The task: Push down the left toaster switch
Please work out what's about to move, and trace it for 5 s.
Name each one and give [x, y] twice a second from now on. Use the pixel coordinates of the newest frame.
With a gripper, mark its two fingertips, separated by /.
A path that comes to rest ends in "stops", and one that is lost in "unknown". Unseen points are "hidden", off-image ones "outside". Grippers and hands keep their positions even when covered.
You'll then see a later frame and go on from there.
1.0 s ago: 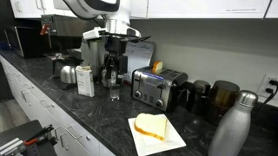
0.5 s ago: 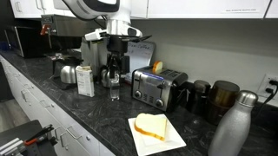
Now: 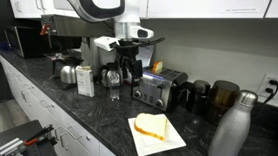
black robot gripper: [125, 78]/[136, 85] [127, 75]/[139, 81] [130, 73]/[142, 78] [134, 73]/[141, 75] [135, 73]/[139, 74] [136, 73]/[138, 73] [138, 74]/[139, 74] [138, 78]/[140, 78] [138, 79]/[140, 79] [137, 80]/[139, 80] [137, 82]/[138, 82]

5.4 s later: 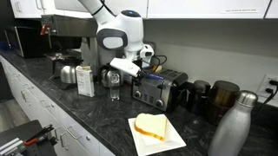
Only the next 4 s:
black robot gripper: [136, 83]/[138, 84] [136, 85]/[138, 85] [136, 86]/[138, 86] [137, 86]/[139, 87] [137, 87]/[139, 88] [137, 87]/[139, 88] stops

